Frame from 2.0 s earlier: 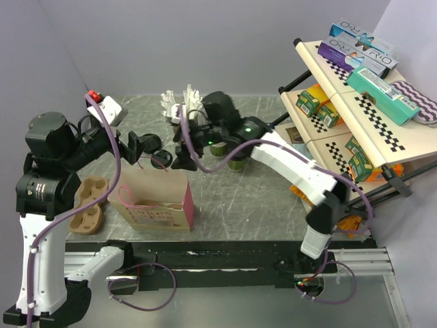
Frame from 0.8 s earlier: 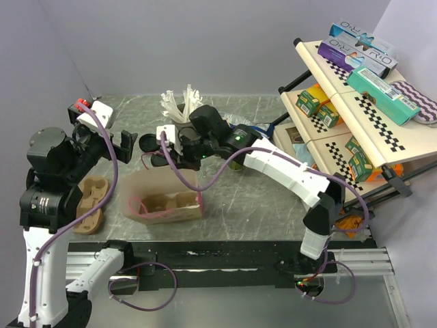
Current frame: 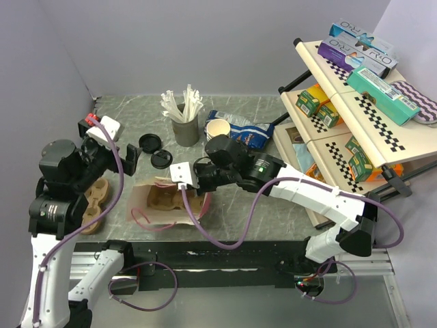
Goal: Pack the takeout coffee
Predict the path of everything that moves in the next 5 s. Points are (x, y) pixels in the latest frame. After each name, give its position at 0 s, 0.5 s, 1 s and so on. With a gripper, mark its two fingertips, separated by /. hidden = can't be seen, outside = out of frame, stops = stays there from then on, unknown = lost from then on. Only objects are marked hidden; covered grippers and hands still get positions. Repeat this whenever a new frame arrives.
paper bag with pink handles: (169, 202) (172, 200) (172, 190) (169, 187) (170, 187) (172, 194) (172, 191) (170, 190) (170, 190) (163, 185) (160, 185)
brown cardboard cup carrier: (173, 197) (179, 197) (178, 185) (176, 184) (175, 187) hidden (171, 202) (170, 202) (170, 201) (168, 194) hidden
robot's left gripper: (113, 133)/(141, 148) (135, 186)/(147, 216) (158, 200)/(161, 227) (160, 206)/(162, 226) (161, 208)/(161, 208) (151, 190)/(151, 191) (133, 152)/(146, 179) (100, 157)/(119, 166) (129, 180)/(129, 180) (148, 152)/(148, 152) (129, 109)/(140, 115)
robot's right gripper: (186, 183)/(186, 183) (184, 174)/(184, 174) (182, 164)/(182, 164) (178, 160)/(178, 160) (178, 162)/(178, 162) (184, 174)/(184, 174) (195, 190)/(195, 166) (207, 164)/(209, 149) (207, 196)/(206, 187) (186, 217)/(184, 206) (165, 213)/(162, 197)

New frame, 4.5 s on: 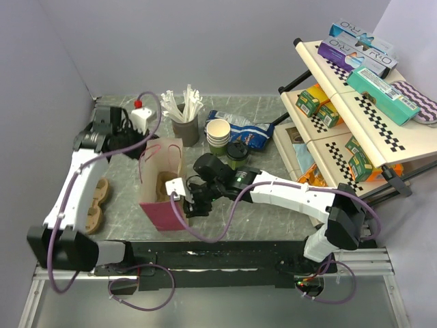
paper bag with pink handles: (163, 185) (160, 185) (157, 186) stops
robot's left gripper: (148, 152)/(148, 152) (128, 109)/(140, 115) (123, 139)/(142, 156) (127, 149)/(143, 161) (136, 156)/(140, 159) (139, 141)/(148, 151) (136, 139)/(147, 150) (136, 140)/(147, 151) (136, 141)/(147, 152) (136, 142)/(147, 153) (132, 142)/(144, 154)
robot's right gripper: (186, 217)/(184, 206) (165, 213)/(162, 197) (193, 170)/(191, 147) (176, 180)/(172, 160) (181, 190)/(176, 173) (218, 144)/(225, 123) (230, 151)/(240, 135) (231, 152)/(241, 137) (232, 156)/(242, 141) stops

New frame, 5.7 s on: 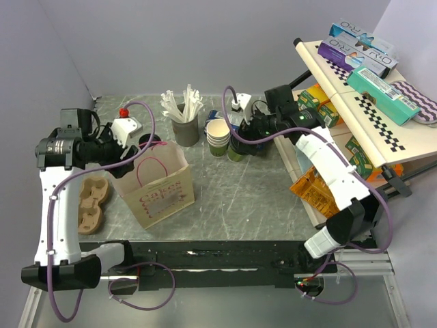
paper bag with pink handles: (154, 184) (155, 179) (157, 160) (168, 170) (168, 173) (169, 178) (170, 182) (171, 184) (172, 185) (170, 188) (169, 189)
brown cardboard cup carrier: hidden hidden (154, 166) (165, 175) (166, 181) hidden hidden hidden (169, 175) (167, 180) (167, 182)
green coffee cup with black lid: (238, 148) (226, 145) (204, 132) (190, 153) (178, 163) (177, 172) (181, 184) (182, 183) (180, 177) stops
robot's left gripper: (120, 154)/(134, 168) (132, 157)/(135, 161) (141, 141)/(141, 141) (155, 148)/(155, 148) (156, 147)/(156, 147) (157, 153)/(157, 153) (159, 164)/(159, 164) (162, 163)/(162, 163) (163, 160)/(163, 160) (161, 163)/(161, 163) (162, 165)/(162, 165)
robot's right gripper: (238, 149)/(247, 132) (233, 154)/(238, 132) (213, 139)/(216, 111) (201, 159)/(201, 130) (188, 176)/(184, 146) (180, 190)/(174, 165) (193, 209)/(185, 187) (193, 199)/(185, 178) (190, 195)/(182, 173) (186, 191)/(181, 167) (186, 196)/(179, 173)

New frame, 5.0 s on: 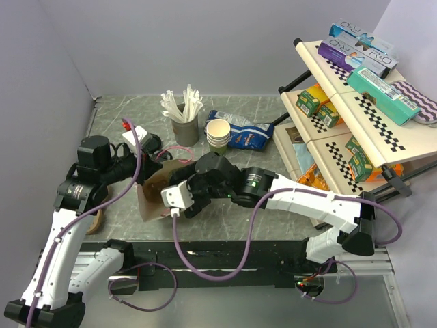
paper bag with pink handles: (169, 189) (169, 189) (170, 195) (174, 196) (176, 192) (176, 190) (176, 187) (176, 186) (176, 185) (176, 183) (175, 181)
brown cardboard cup carrier: (167, 182) (168, 185) (171, 188) (173, 189) (175, 188) (175, 186) (175, 184) stops
robot's left gripper: (162, 165)/(162, 165) (163, 166)/(163, 166) (163, 172)/(163, 172) (166, 174)/(166, 174) (170, 170)/(170, 170) stops
robot's right gripper: (186, 195)/(179, 172) (183, 200)/(174, 179) (187, 198)/(180, 177) (193, 194)/(186, 173) (195, 190)/(187, 170) (190, 190)/(180, 171) (190, 191)/(179, 172) (188, 189)/(178, 171) stops

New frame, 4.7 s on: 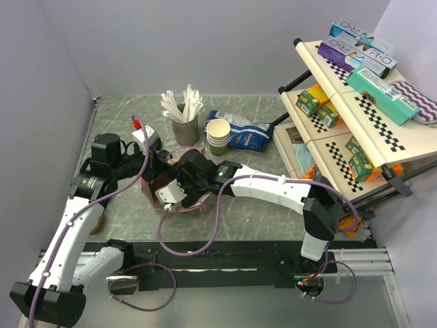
paper bag with pink handles: (175, 181) (175, 181) (174, 178) (174, 176) (175, 177) (176, 178) (176, 172) (175, 167) (172, 161) stops
brown cardboard cup carrier: (175, 181) (175, 181) (174, 178) (174, 177) (175, 175) hidden hidden (173, 164) stops
robot's left gripper: (171, 167)/(171, 167) (171, 168)/(171, 168) (170, 167)/(170, 167) (168, 165)/(168, 165) (158, 159)/(170, 169) (141, 164)/(156, 183) (134, 173)/(145, 189) (157, 196)/(161, 218) (161, 181)/(166, 200) (170, 180)/(172, 188) (172, 182)/(172, 182)
robot's right gripper: (189, 187)/(179, 169) (188, 186)/(177, 169) (188, 182)/(177, 166) (187, 182)/(177, 166) (185, 180)/(180, 169) (184, 175)/(184, 174) (182, 172)/(182, 172) (178, 166)/(178, 166) (179, 164)/(179, 164) (184, 164)/(184, 164) (183, 162)/(183, 162)

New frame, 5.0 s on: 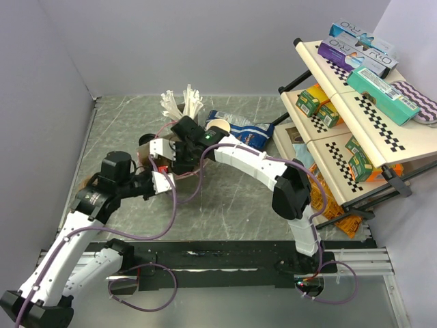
paper bag with pink handles: (172, 157) (171, 186) (169, 194) (168, 193) (167, 191) (167, 190) (170, 190) stops
brown cardboard cup carrier: (173, 164) (172, 193) (171, 201) (170, 199) (169, 198) (170, 198) stops
green coffee cup with black lid: (183, 163) (182, 188) (182, 199) (181, 198) (180, 196) (181, 195) (183, 194) (183, 194) (182, 193) (183, 191) (185, 186)
robot's left gripper: (172, 182)/(172, 182) (168, 198)/(168, 198) (164, 216)/(164, 216) (164, 216)/(164, 216) (164, 213)/(164, 213) (165, 212)/(165, 212) (166, 209)/(166, 209) stops
robot's right gripper: (183, 162)/(183, 162) (179, 172)/(179, 172) (179, 183)/(179, 183) (176, 170)/(176, 170) (174, 162)/(174, 162) (181, 181)/(181, 181) (184, 188)/(184, 188) (184, 192)/(184, 192) (179, 184)/(179, 184) (176, 178)/(176, 178) (179, 173)/(179, 173)

